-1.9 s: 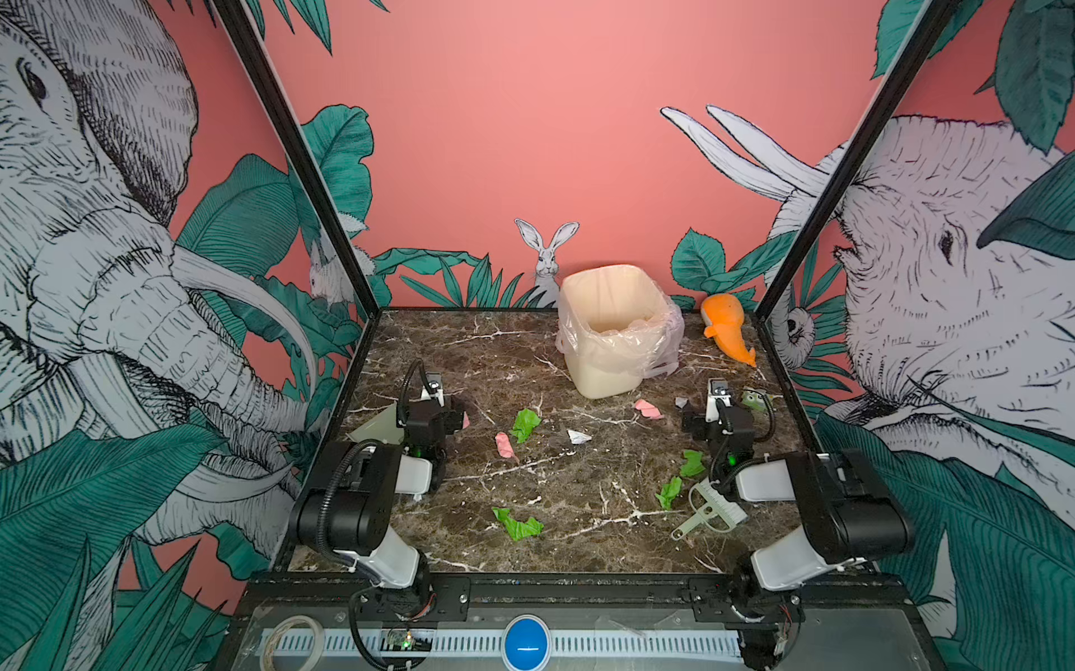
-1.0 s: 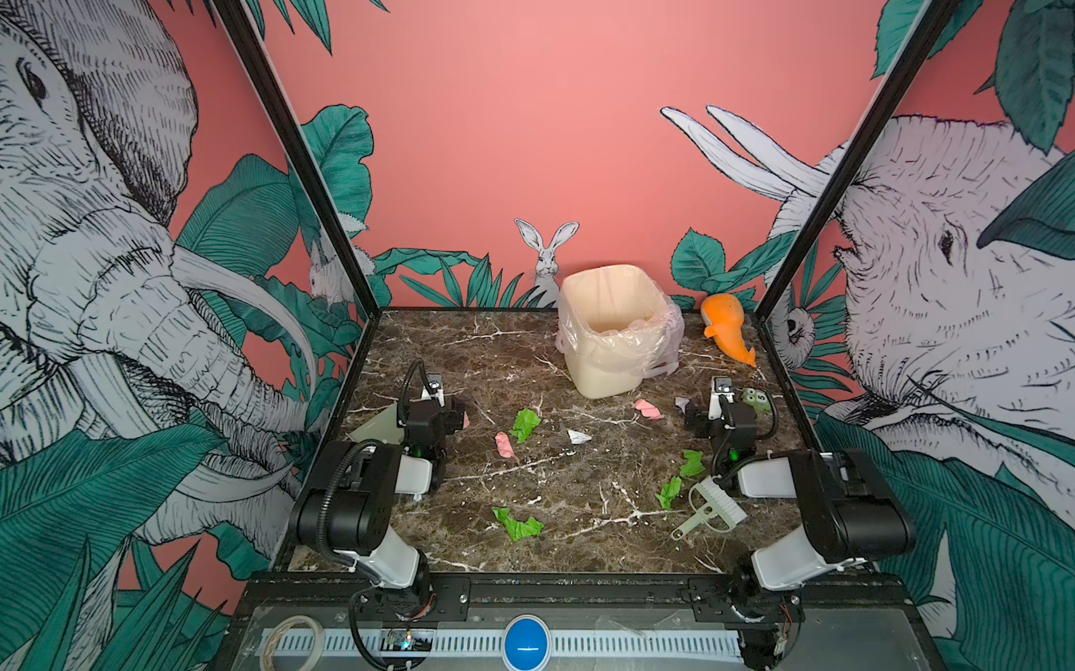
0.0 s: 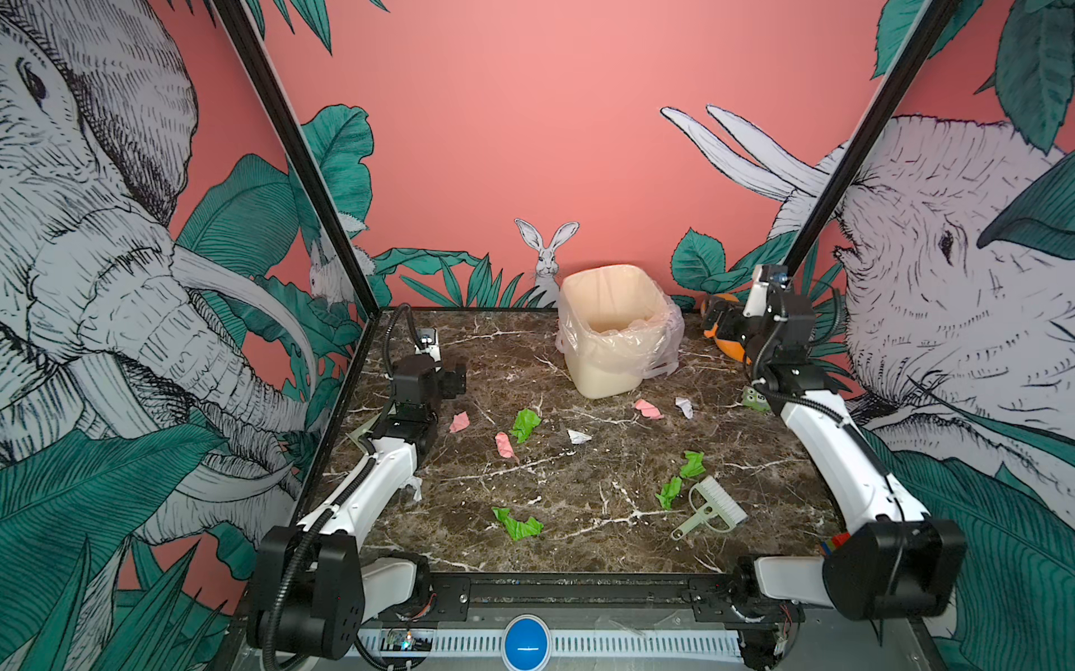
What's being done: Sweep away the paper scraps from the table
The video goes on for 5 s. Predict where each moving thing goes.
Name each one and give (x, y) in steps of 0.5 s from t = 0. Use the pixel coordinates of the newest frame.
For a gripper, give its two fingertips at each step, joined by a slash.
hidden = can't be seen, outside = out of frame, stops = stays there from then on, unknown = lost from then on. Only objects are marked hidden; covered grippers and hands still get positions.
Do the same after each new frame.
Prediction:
beige trash bin with plastic liner: (616, 330) (609, 330) (584, 329) (564, 327) (561, 327) (561, 328) (561, 329) (545, 327) (522, 326) (497, 327) (490, 327)
robot's left gripper: (417, 360)/(459, 361) (438, 353)/(480, 353) (475, 321)/(516, 323) (493, 296)/(529, 297) (508, 304)/(524, 305) (509, 310)/(516, 310) (514, 309)/(514, 309) (504, 307)/(504, 307) (442, 317)/(442, 317) (440, 317)/(440, 317) (418, 311)/(454, 306)
robot's right gripper: (706, 295)/(748, 303) (639, 302)/(668, 312) (600, 310)/(625, 319) (581, 312)/(609, 316) (634, 305)/(670, 308) (633, 322)/(669, 326) (633, 322)/(669, 326) (634, 324)/(669, 328) (635, 322)/(670, 327) (635, 322)/(670, 327) (641, 340)/(679, 344)

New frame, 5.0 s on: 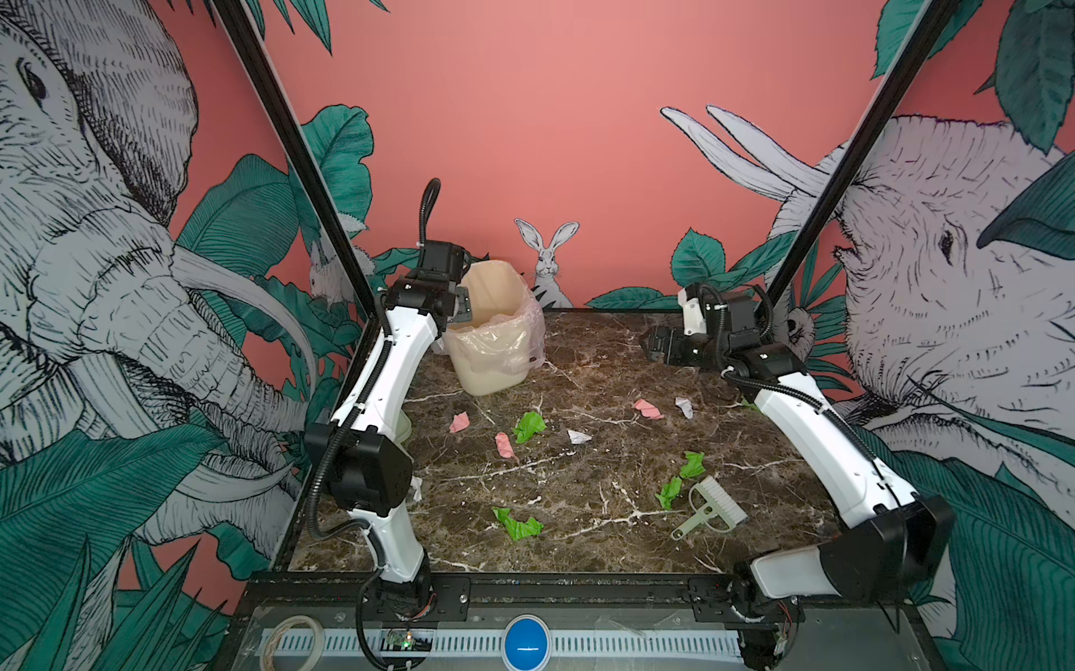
pale green hand brush: (714, 508) (714, 508) (714, 508) (714, 508) (710, 508) (707, 508) (706, 507) (699, 476) (654, 416) (635, 381) (620, 377)
robot's left gripper: (418, 311)/(454, 306) (437, 339)/(486, 340) (512, 405)/(555, 418) (526, 411)/(567, 425) (526, 412)/(567, 426) (526, 415)/(568, 428) (526, 417)/(567, 430) (528, 418)/(569, 431) (578, 403)/(609, 406) (607, 390)/(621, 389) (612, 385)/(618, 385)
robot's right gripper: (641, 340)/(679, 344) (659, 430)/(699, 442) (672, 490)/(714, 516) (680, 508)/(710, 537) (685, 513)/(701, 534) (686, 516)/(696, 528) (689, 518)/(692, 522) (694, 495)/(698, 499) (654, 440)/(658, 441) (638, 417)/(642, 416) (623, 415)/(627, 414)

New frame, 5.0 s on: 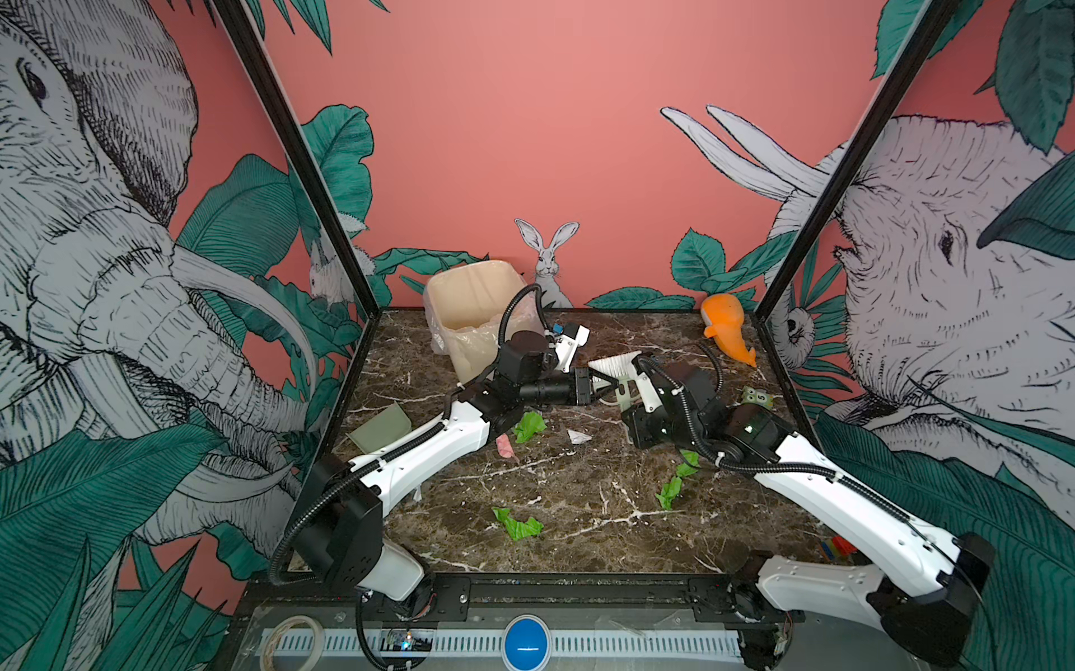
pale green hand brush: (620, 377) (598, 363) (595, 330) (602, 307) (608, 303) (611, 304) (611, 305) (611, 306) (611, 307) (623, 309) (647, 341)
robot's left gripper: (612, 385)/(618, 385) (602, 374)/(604, 373) (588, 332)/(589, 332) (600, 310)/(601, 310) (601, 311)/(602, 311) (604, 314)/(604, 313) (605, 315)/(605, 315) (606, 315)/(607, 315) (607, 317)/(607, 316) (593, 330)/(611, 320) (506, 368)/(543, 356)
robot's right gripper: (623, 415)/(627, 414) (617, 409)/(646, 401) (640, 379)/(659, 389) (646, 351)/(645, 355) (648, 345)/(645, 349) (646, 346)/(644, 349) (645, 346)/(644, 348) (644, 347)/(643, 349) (644, 348)/(644, 348) (657, 349)/(657, 350) (677, 375)/(677, 375)

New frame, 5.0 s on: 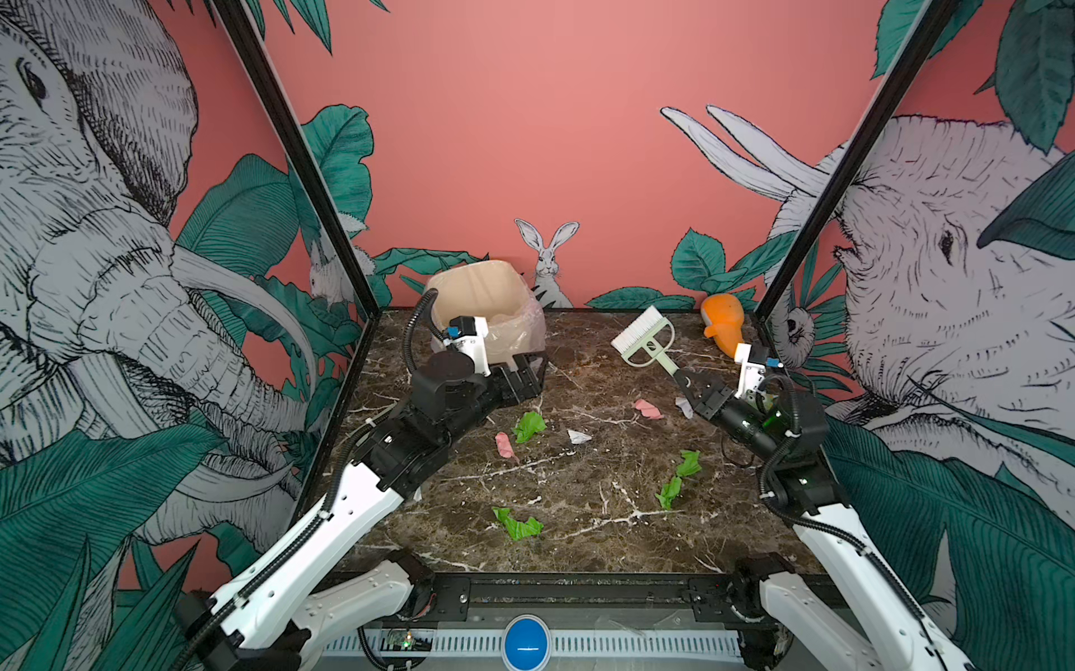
pale green hand brush: (647, 341) (657, 371) (662, 377) stops
robot's left gripper: (506, 368)/(543, 357) (413, 441)/(455, 412) (397, 468)/(431, 440) (397, 464)/(424, 444) (396, 466)/(421, 449) (401, 468)/(419, 455) (404, 467)/(417, 456) stops
robot's right gripper: (677, 375)/(677, 375) (685, 399)/(685, 399) (690, 403)/(691, 403) stops

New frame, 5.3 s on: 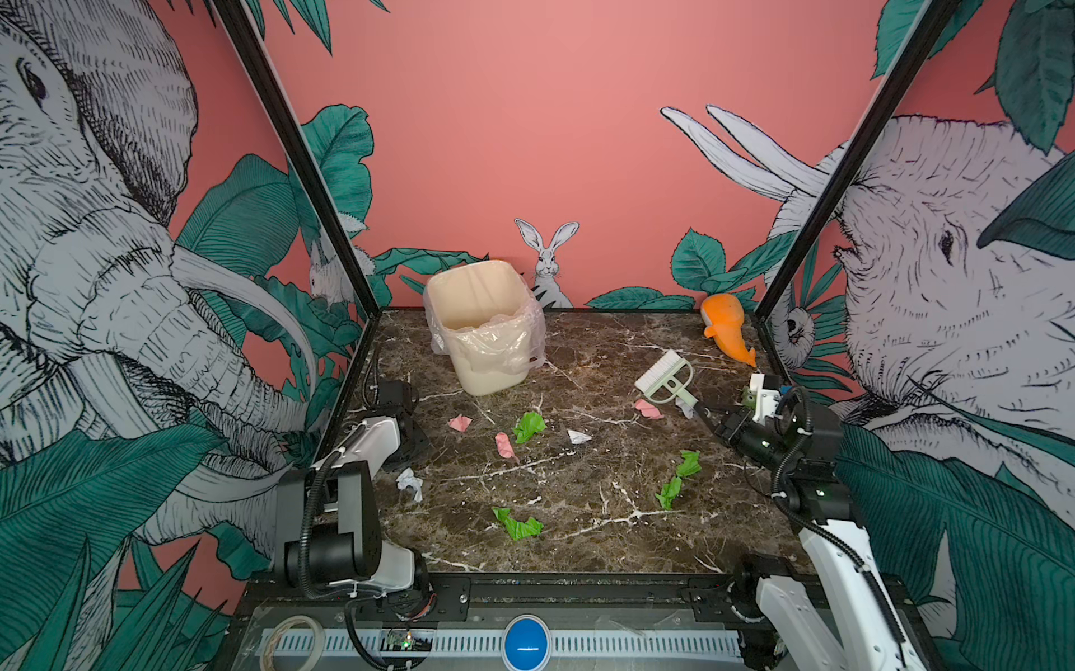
pale green hand brush: (669, 381) (667, 386) (671, 408) (675, 431) (690, 452) (715, 472) (706, 489) (703, 499) (695, 499) (690, 495) (689, 488)
pale green dustpan: hidden (396, 416) (458, 437) (519, 457) (571, 474) (601, 486) (608, 497) stops
robot's left gripper: (403, 458)/(408, 454) (409, 454)/(415, 450) (440, 468)/(448, 466) (486, 496)/(493, 498) (533, 502)/(538, 508) (558, 504)/(562, 511) (561, 512)/(564, 519) stops
robot's right gripper: (697, 406)/(697, 407) (697, 409)/(697, 409) (691, 417)/(692, 417) (692, 438)/(692, 438) (718, 454)/(719, 454) (732, 471)/(733, 471) (719, 488)/(720, 488) (713, 493)/(715, 493) (708, 493)/(709, 493) (693, 490)/(694, 490) (701, 483)/(702, 483)

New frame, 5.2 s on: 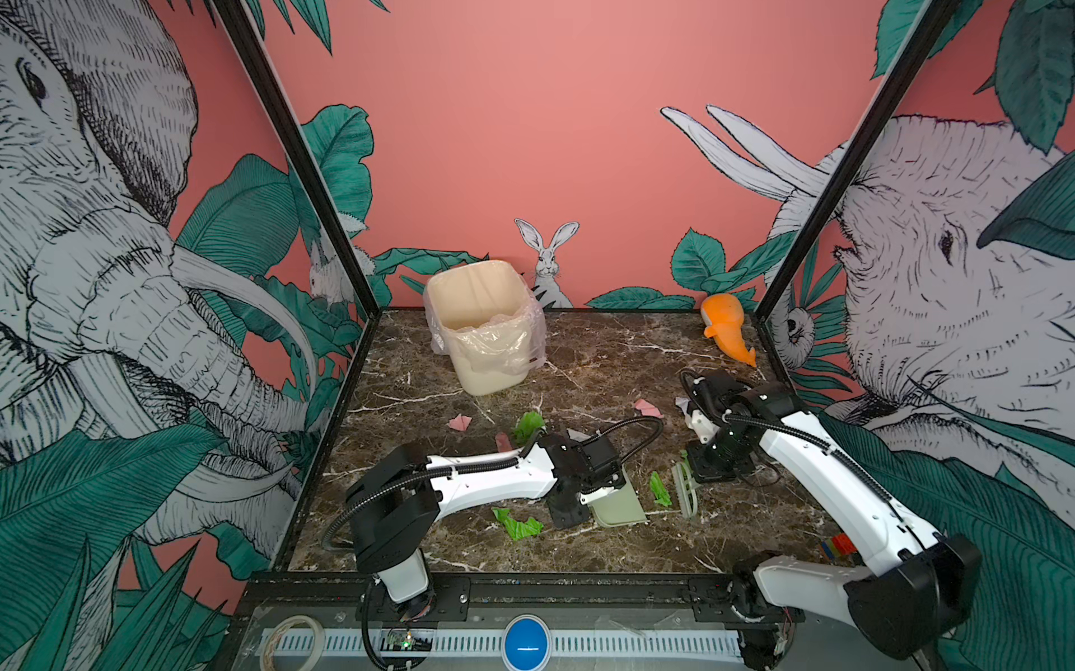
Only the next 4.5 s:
pale green hand brush: (689, 485) (680, 485) (662, 486) (664, 486) (650, 487) (652, 477) (671, 457) (677, 447) (674, 443) (670, 440)
pale green dustpan: (613, 502) (613, 503) (615, 505) (615, 505) (615, 505) (615, 495) (616, 479) (601, 448) (575, 407) (546, 376)
green paper scrap: (660, 490) (660, 490) (643, 490) (643, 490) (629, 495) (620, 486) (621, 466) (603, 435) (573, 397) (543, 367)
robot's left gripper: (567, 509)/(570, 516) (568, 511)/(570, 518) (569, 511)/(572, 518) (569, 512)/(571, 519) (568, 512)/(571, 519) (569, 506)/(571, 513) (567, 495)/(570, 502) (557, 474)/(562, 481) (536, 444)/(541, 450) (496, 412)/(503, 416)
robot's right gripper: (698, 479)/(699, 479) (691, 478)/(692, 478) (673, 479)/(674, 479) (682, 476)/(684, 476) (652, 481)/(653, 481) (662, 473)/(663, 473) (690, 448)/(691, 448) (704, 445)/(705, 445) (701, 442)/(702, 442) (695, 437)/(696, 437)

